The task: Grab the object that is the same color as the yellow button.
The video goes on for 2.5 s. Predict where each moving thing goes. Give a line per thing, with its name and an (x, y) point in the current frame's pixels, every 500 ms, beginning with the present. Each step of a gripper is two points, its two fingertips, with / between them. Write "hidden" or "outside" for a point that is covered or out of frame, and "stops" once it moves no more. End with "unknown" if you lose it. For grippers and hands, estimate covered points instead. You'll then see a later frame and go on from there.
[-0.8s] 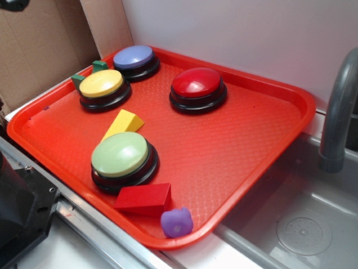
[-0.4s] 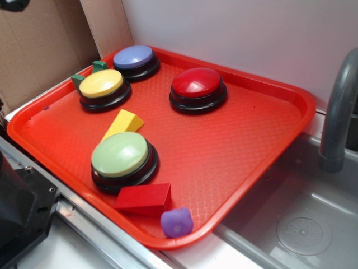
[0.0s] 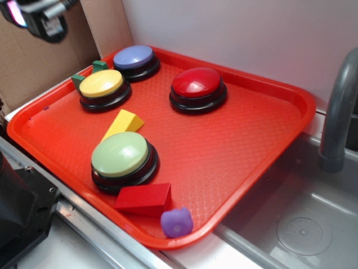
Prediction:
yellow wedge block: (123, 127) (123, 127) (123, 127) (121, 127) (114, 128) (107, 97)
robot's right gripper: (33, 29)/(58, 38) (79, 78)/(111, 87) (98, 107)/(130, 116) (110, 123)/(140, 130) (111, 126)/(134, 132) (108, 89)/(132, 93)

